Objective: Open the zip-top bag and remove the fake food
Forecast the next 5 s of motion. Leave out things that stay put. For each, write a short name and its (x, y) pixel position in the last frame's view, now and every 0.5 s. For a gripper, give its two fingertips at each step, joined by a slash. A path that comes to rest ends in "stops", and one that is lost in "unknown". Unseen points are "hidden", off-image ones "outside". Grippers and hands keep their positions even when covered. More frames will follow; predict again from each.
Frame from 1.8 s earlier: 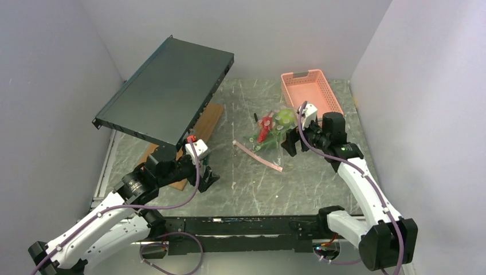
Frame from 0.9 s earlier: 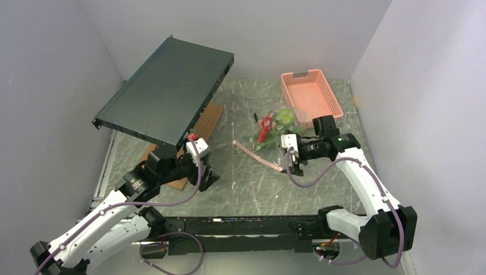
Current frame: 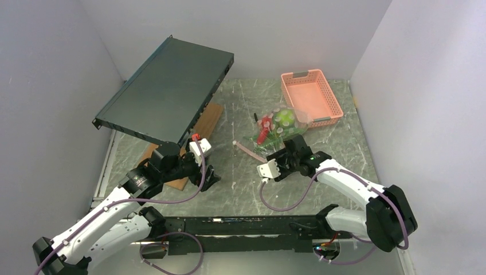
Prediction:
clear zip-top bag of fake food: (273, 135) (272, 125) (272, 124) (269, 139) (267, 154) (266, 161) (265, 165) (266, 165) (268, 164) (271, 162) (272, 162)
robot's left gripper: (208, 159)/(220, 177) (210, 161)/(222, 180) (212, 161)/(222, 182) (212, 159)/(222, 180) (214, 156)/(224, 178) (221, 143)/(232, 167) (223, 142)/(235, 162) (234, 148)/(239, 159) (234, 140)/(240, 151) (241, 137)/(246, 149) (243, 136)/(250, 149)
robot's right gripper: (279, 166)/(275, 155) (274, 136)/(274, 135) (279, 108)/(279, 108) (280, 125)/(280, 125) (282, 138)/(282, 138) (283, 150)/(283, 149) (285, 155)/(285, 154) (287, 153)/(287, 152) stops

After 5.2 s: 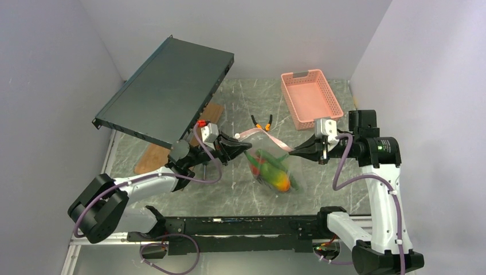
clear zip-top bag of fake food: (273, 162) (267, 160) (267, 161) (270, 164) (269, 166) (270, 169) (270, 170) (271, 170) (270, 170) (268, 169) (264, 169)
robot's left gripper: (251, 145)/(251, 145) (247, 148)/(247, 148) (263, 157)/(263, 157) (263, 159)/(263, 159) (250, 155)/(258, 180) (265, 152)/(269, 168) (268, 161)/(268, 161) (272, 159)/(272, 159) (271, 159)/(271, 159) (264, 160)/(264, 160) (259, 158)/(259, 158)
robot's right gripper: (289, 152)/(289, 151) (290, 141)/(293, 131) (273, 158)/(271, 139) (267, 151)/(267, 150) (273, 156)/(273, 156) (276, 159)/(276, 159) (277, 166)/(275, 157) (271, 165)/(268, 152) (269, 157)/(269, 155) (270, 156)/(270, 154) (273, 155)/(273, 153)

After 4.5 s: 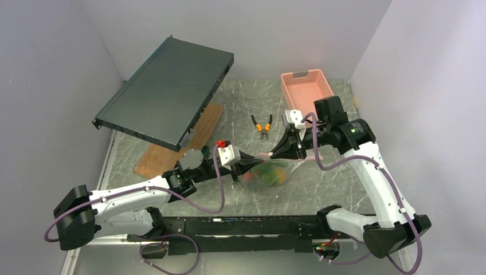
clear zip-top bag of fake food: (267, 169) (263, 169) (259, 169) (256, 169) (254, 169) (251, 169) (253, 168) (253, 168) stops
robot's left gripper: (263, 160)/(263, 160) (259, 158)/(259, 158) (254, 157)/(254, 157) (247, 154)/(247, 154) (242, 153)/(242, 153) (238, 153)/(238, 153) (237, 154)/(237, 154) (237, 153)/(237, 153) (240, 155)/(240, 155) (244, 156)/(244, 156) (245, 157)/(245, 157)
robot's right gripper: (270, 156)/(270, 154) (274, 155)/(273, 153) (276, 154)/(276, 152) (279, 154)/(279, 152) (282, 154)/(282, 152) (288, 155)/(288, 154) (298, 155)/(298, 153) (301, 156)/(302, 153) (290, 166)/(289, 144) (278, 159)/(277, 143) (278, 159)/(278, 141)

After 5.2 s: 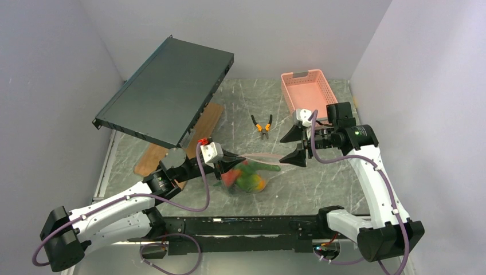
robot's left gripper: (245, 158)/(245, 158) (246, 159)/(246, 159) (246, 159)/(246, 159) (247, 160)/(247, 160) (247, 160)/(247, 160) (248, 160)/(248, 160) (250, 159)/(250, 159) (250, 159)/(250, 159) (239, 130)/(249, 152) (254, 125)/(268, 139) (261, 131)/(272, 142)
robot's right gripper: (280, 160)/(280, 142) (280, 160)/(280, 142) (281, 161)/(282, 143) (281, 161)/(282, 142) (282, 161)/(283, 142) (282, 161)/(282, 142) (279, 157)/(279, 148) (277, 153)/(277, 152) (276, 141)/(276, 141) stops

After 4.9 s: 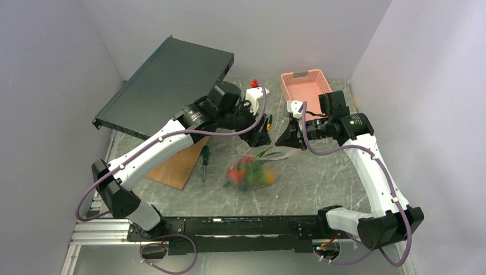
clear zip-top bag of fake food: (258, 167) (258, 159) (259, 141) (260, 128) (262, 144) (265, 146) (264, 148) (262, 150) (259, 150) (256, 153) (256, 155)
robot's left gripper: (260, 130)/(271, 142) (268, 143)/(268, 143) (260, 115)/(260, 115) (262, 102)/(262, 102) (267, 147)/(267, 147) (273, 149)/(273, 149) (275, 151)/(275, 151) (276, 150)/(276, 150) (280, 146)/(280, 146) (284, 146)/(284, 146) (284, 155)/(284, 155)
robot's right gripper: (275, 144)/(275, 143) (275, 142)/(275, 142) (290, 140)/(294, 121) (294, 146)/(299, 126) (279, 170)/(279, 154) (279, 159)/(281, 150) (279, 153)/(282, 145) (281, 147)/(285, 142) (280, 146)/(283, 143) (278, 147)/(283, 144) (275, 148)/(279, 146)

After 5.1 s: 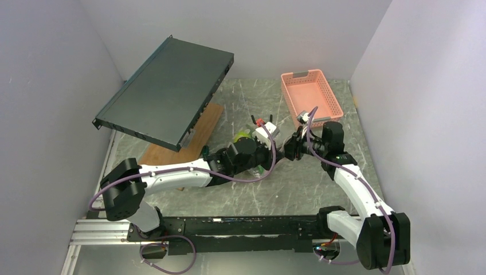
clear zip-top bag of fake food: (256, 155) (256, 155) (258, 156) (259, 156) (257, 156) (255, 153) (255, 154) (258, 155) (263, 154) (266, 152) (267, 150)
robot's left gripper: (284, 155)/(284, 155) (284, 155)/(284, 155) (276, 150)/(283, 155) (252, 154)/(265, 162) (233, 143)/(249, 149) (234, 137)/(250, 143) (241, 146)/(251, 149) (247, 150)/(252, 152) (243, 147)/(250, 150) (248, 141)/(262, 152) (269, 150)/(287, 162)
robot's right gripper: (275, 150)/(278, 146) (273, 150)/(277, 143) (271, 152)/(276, 146) (272, 159)/(277, 151) (269, 160)/(273, 153) (268, 159)/(273, 152) (267, 160)/(273, 153) (269, 156)/(273, 154) (275, 148)/(277, 147) (276, 145)/(277, 145) (275, 143)/(277, 144)

